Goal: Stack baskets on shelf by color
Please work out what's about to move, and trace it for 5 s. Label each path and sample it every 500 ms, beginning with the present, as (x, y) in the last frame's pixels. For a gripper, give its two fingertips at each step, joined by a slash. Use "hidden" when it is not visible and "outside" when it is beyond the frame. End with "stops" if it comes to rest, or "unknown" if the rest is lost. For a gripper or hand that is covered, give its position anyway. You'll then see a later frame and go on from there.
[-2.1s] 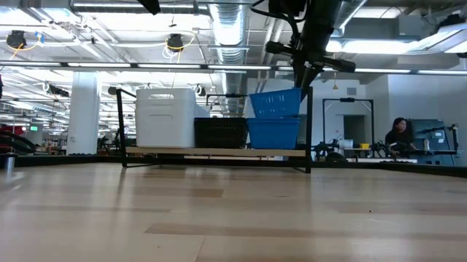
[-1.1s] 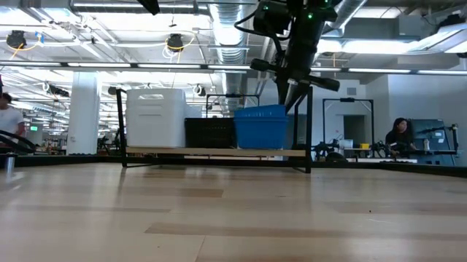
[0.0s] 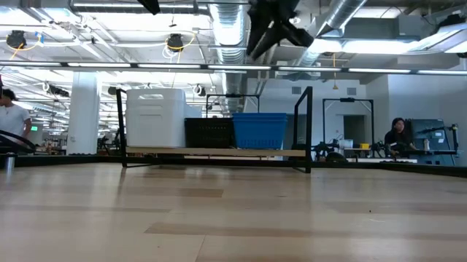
left gripper: (154, 15)/(159, 11) (154, 15)/(159, 11) (153, 15)/(159, 11) (153, 15)/(159, 11) (149, 16)/(155, 12) (121, 41)/(126, 38) (77, 82)/(82, 79) (63, 100)/(67, 97) (74, 84)/(79, 82) (94, 86)/(98, 85) (114, 101)/(117, 99)
right gripper: (248, 55)/(254, 60) (247, 127)/(253, 124) (258, 127)/(261, 123) (260, 128)/(262, 126) (257, 99)/(260, 97) outside outside outside outside outside outside

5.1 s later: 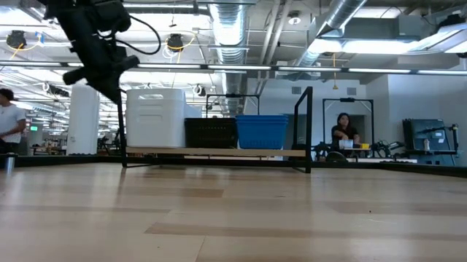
blue plastic basket: (262, 130) (269, 130) (282, 130) (290, 130) stops
stack of blue baskets: (262, 133) (269, 133) (282, 134) (290, 135) stops
stack of black baskets: (210, 133) (217, 133) (231, 133) (240, 133) stops
stack of white bins: (158, 118) (165, 118) (176, 118) (184, 118) stops
wooden shelf with black frame: (215, 144) (220, 144) (232, 144) (240, 144) stops
left gripper: (117, 104)/(120, 103) (131, 108)/(134, 106) (142, 103)/(145, 101) (148, 92)/(151, 89) (132, 53)/(135, 50) (113, 37)/(115, 34) (110, 42)/(112, 38) (107, 47)/(109, 42) (107, 55)/(109, 50) (110, 67)/(111, 63) (111, 71)/(112, 67)
right gripper: outside outside outside outside outside outside outside outside (391, 41)/(392, 45) (392, 54)/(394, 58) (393, 43)/(394, 47)

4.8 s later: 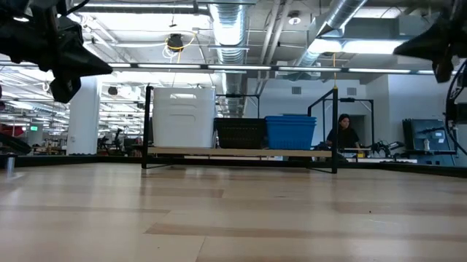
left gripper: (111, 73)/(112, 68) (111, 69)/(112, 64) (111, 66)/(112, 61) (110, 66)/(112, 61) (110, 67)/(112, 62) (110, 69)/(112, 64) (110, 70)/(112, 65) (110, 69)/(112, 64) (109, 62)/(112, 57) (109, 49)/(110, 43) (115, 58)/(117, 53)
right gripper: (393, 49)/(394, 54) (392, 33)/(393, 38) (391, 26)/(392, 31) (389, 32)/(391, 37) (391, 39)/(392, 44) (394, 47)/(396, 51) (392, 44)/(393, 49) stops

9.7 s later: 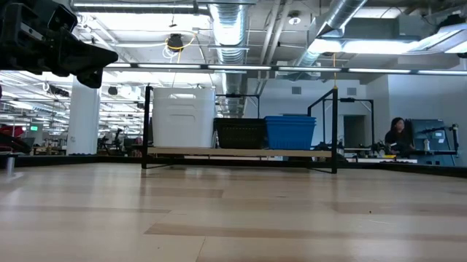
right gripper: outside outside (389, 0)/(391, 4) (378, 28)/(379, 32) (361, 70)/(362, 75) (355, 84)/(356, 89) (358, 66)/(358, 71) (364, 57)/(365, 62) (363, 63)/(364, 68) (363, 68)/(363, 73) (363, 68)/(363, 73)

